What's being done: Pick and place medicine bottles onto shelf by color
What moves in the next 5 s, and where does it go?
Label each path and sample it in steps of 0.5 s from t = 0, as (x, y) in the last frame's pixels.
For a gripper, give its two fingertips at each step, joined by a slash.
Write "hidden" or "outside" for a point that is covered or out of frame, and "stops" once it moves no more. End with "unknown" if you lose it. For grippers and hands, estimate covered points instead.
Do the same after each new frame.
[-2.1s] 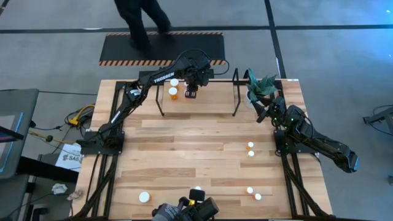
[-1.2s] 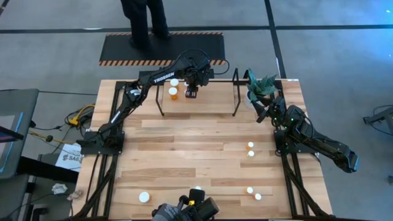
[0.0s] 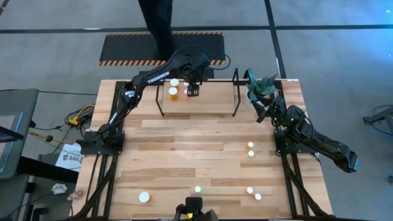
robot's left gripper: (196, 80)/(196, 88) (191, 96)/(194, 104) (171, 136)/(174, 145) (156, 184)/(162, 191) (152, 190)/(160, 196) (158, 191)/(165, 197) (147, 194)/(157, 198) (143, 198)/(153, 202) (139, 195)/(149, 199) (140, 197)/(151, 200) (145, 194)/(153, 197)

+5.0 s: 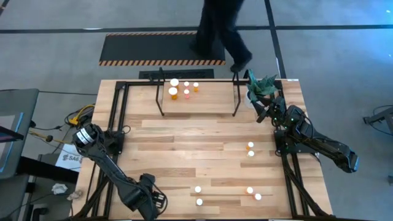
robot's left gripper: (145, 194)/(153, 197) (158, 186)/(164, 191) (175, 154)/(180, 160) (183, 119)/(188, 124) (175, 105)/(179, 111) (172, 103)/(174, 109) stops

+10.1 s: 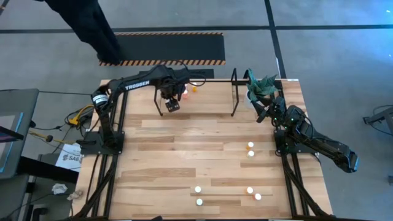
robot's left gripper: (168, 96)/(171, 104) (179, 95)/(181, 105) (194, 118)/(194, 129) (195, 149)/(192, 161) (202, 175)/(198, 188) (203, 185)/(199, 197) (202, 182)/(199, 194) (201, 182)/(198, 193) (200, 186)/(198, 192) (202, 179)/(201, 183) (210, 152)/(209, 157)

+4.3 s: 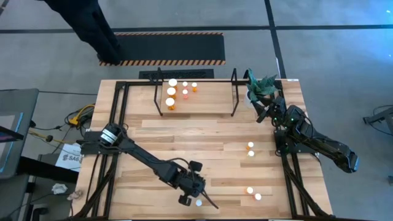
robot's left gripper: (200, 184)/(199, 188) (207, 167)/(205, 171) (214, 132)/(213, 136) (210, 121)/(209, 125) (206, 123)/(206, 126) (206, 121)/(206, 126) (210, 118)/(209, 125) (208, 105)/(208, 112) (181, 86)/(184, 93) (159, 77)/(165, 84) (151, 86)/(157, 92)
robot's right gripper: (252, 101)/(257, 96) (252, 101)/(257, 96) (252, 101)/(257, 96) (252, 101)/(257, 96) (252, 101)/(257, 96) (252, 101)/(257, 96) (252, 101)/(257, 96) (252, 101)/(257, 96) (253, 99)/(258, 95) (254, 98)/(257, 95) (258, 94)/(257, 94)

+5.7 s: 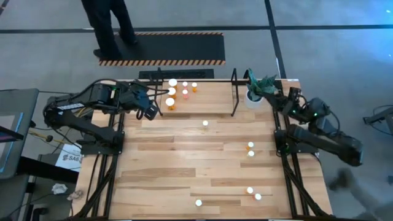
robot's left gripper: (147, 95)/(153, 100) (147, 95)/(153, 101) (142, 97)/(147, 104) (136, 94)/(141, 101) (132, 93)/(138, 99) (133, 93)/(138, 99) (133, 93)/(138, 99) (133, 93)/(138, 99) (132, 92)/(138, 98) (132, 91)/(138, 97) (133, 89)/(140, 94)
robot's right gripper: (264, 94)/(262, 92) (234, 106)/(237, 101) (214, 115)/(221, 112) (201, 130)/(208, 125) (202, 126)/(209, 121) (200, 127)/(207, 122) (199, 126)/(205, 121) (201, 125)/(204, 122) (201, 121)/(204, 117) (205, 100)/(208, 96) (205, 89)/(208, 85)

